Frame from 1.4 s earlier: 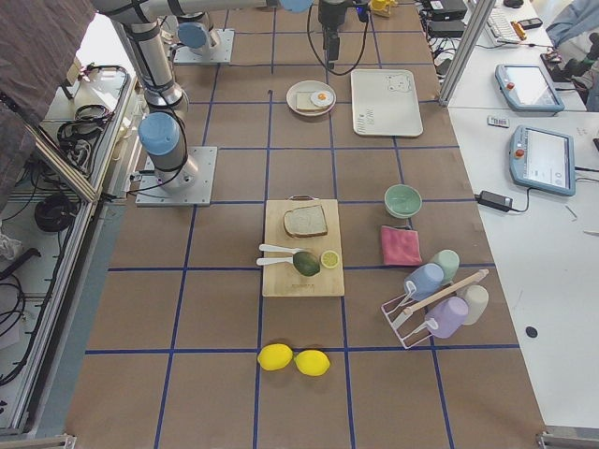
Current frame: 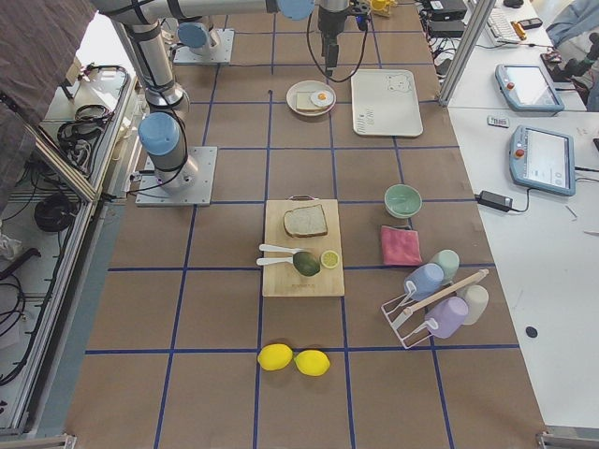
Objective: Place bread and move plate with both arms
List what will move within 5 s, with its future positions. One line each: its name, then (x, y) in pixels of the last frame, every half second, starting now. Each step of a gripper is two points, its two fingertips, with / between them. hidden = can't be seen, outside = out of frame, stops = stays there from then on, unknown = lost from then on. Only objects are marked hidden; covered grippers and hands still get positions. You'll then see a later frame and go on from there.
robot's right gripper: (325, 58)/(328, 76) (327, 62)/(330, 79) (328, 65)/(331, 82) (332, 81)/(335, 98) (330, 111)/(332, 130) (318, 161)/(318, 180) (308, 192)/(309, 211) (304, 202)/(306, 220) (303, 208)/(304, 223) (301, 214)/(302, 223) (299, 218)/(300, 220)

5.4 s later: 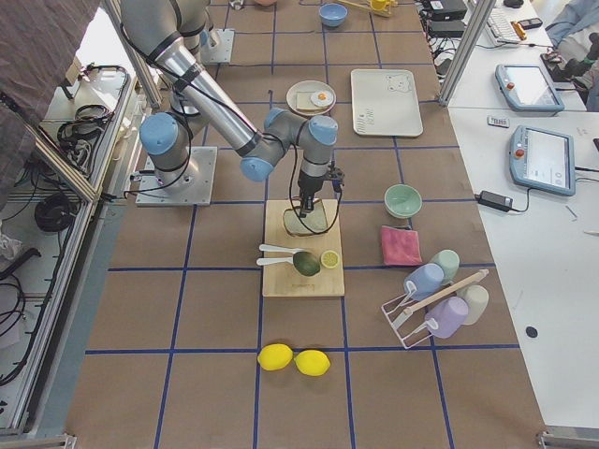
brown-crusted bread slice: (305, 218) (311, 169) (316, 121) (321, 81) (320, 86) (318, 89) (317, 92) stops
robot's right gripper: (304, 212)/(305, 214) (318, 179)/(319, 181) (324, 111)/(324, 113) (317, 77)/(317, 78) (316, 83)/(316, 84) (315, 88)/(315, 89) (313, 89)/(313, 90) (310, 90)/(310, 91) (311, 90)/(310, 92) (315, 84)/(314, 91) (328, 65)/(327, 75)

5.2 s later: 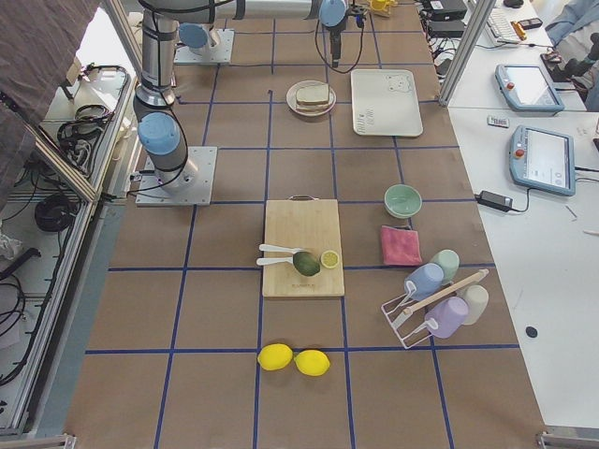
brown-crusted bread slice: (313, 94) (313, 94) (313, 94) (313, 94) (313, 94) (313, 94) (316, 94) (319, 93) (327, 90) (341, 82) (357, 80)
round cream plate with food: (311, 98) (311, 98) (311, 98) (311, 98) (311, 98) (311, 98) (314, 97) (317, 97) (325, 93) (339, 85) (355, 82)
robot's left gripper: outside outside/(321, 4) (320, 24)/(324, 34) (318, 53)/(320, 62) (315, 68)/(317, 77) (311, 75)/(312, 84) (310, 81)/(311, 86) (313, 83)/(313, 84) (324, 75)/(324, 75) (338, 65)/(338, 66) (367, 67)/(367, 67)
robot's right gripper: (333, 55)/(335, 68) (337, 43)/(344, 60) (331, 51)/(339, 69) stops

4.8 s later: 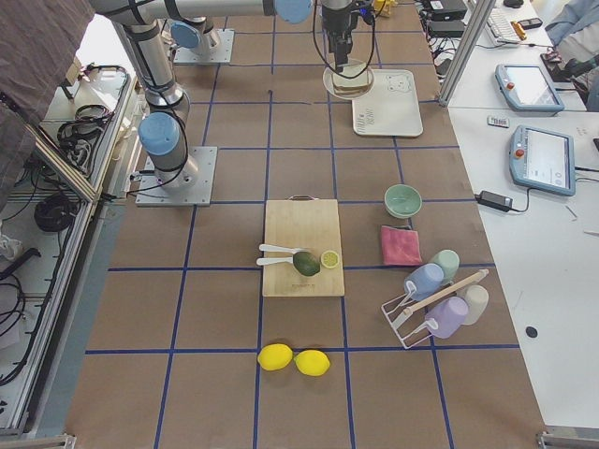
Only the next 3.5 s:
brown-crusted bread slice: (350, 77) (368, 85) (386, 93) (391, 95) stops
round cream plate with food: (348, 80) (366, 88) (384, 96) (388, 98) stops
robot's left gripper: (357, 64)/(358, 64) (377, 74)/(378, 75) (380, 79)/(382, 81) (376, 59)/(382, 67) (368, 23)/(374, 31) outside/(349, 11) outside/(326, 4) outside

